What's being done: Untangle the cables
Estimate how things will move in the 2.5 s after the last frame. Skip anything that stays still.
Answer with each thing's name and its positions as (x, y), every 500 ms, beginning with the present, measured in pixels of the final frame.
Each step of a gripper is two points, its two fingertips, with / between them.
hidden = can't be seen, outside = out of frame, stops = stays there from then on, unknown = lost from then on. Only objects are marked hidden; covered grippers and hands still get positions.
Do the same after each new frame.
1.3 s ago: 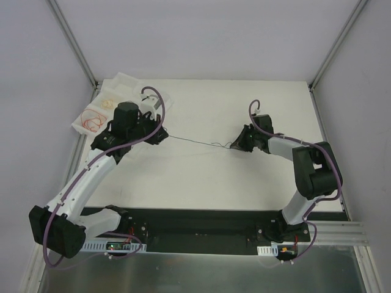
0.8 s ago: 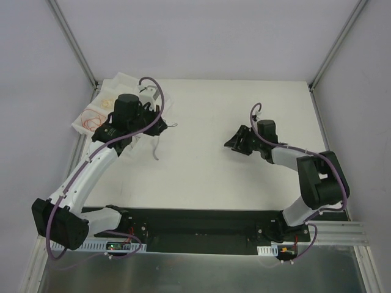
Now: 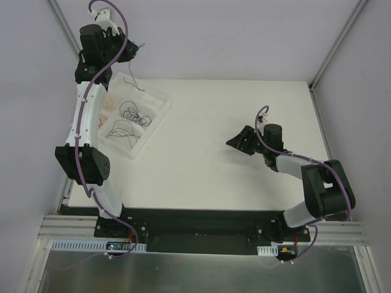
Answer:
thin dark cable: (132, 71) (121, 69) (122, 74) hidden hidden hidden
robot's left gripper: (136, 47)/(137, 47) (119, 53)/(120, 52) (122, 62)/(123, 62) (121, 82)/(128, 77) (120, 80)/(130, 73) (175, 124)/(192, 130)
robot's right gripper: (227, 142)/(234, 145) (228, 141)/(234, 145) (228, 140)/(234, 144) (227, 140)/(234, 144) (228, 140)/(235, 144) (250, 143)/(267, 146)

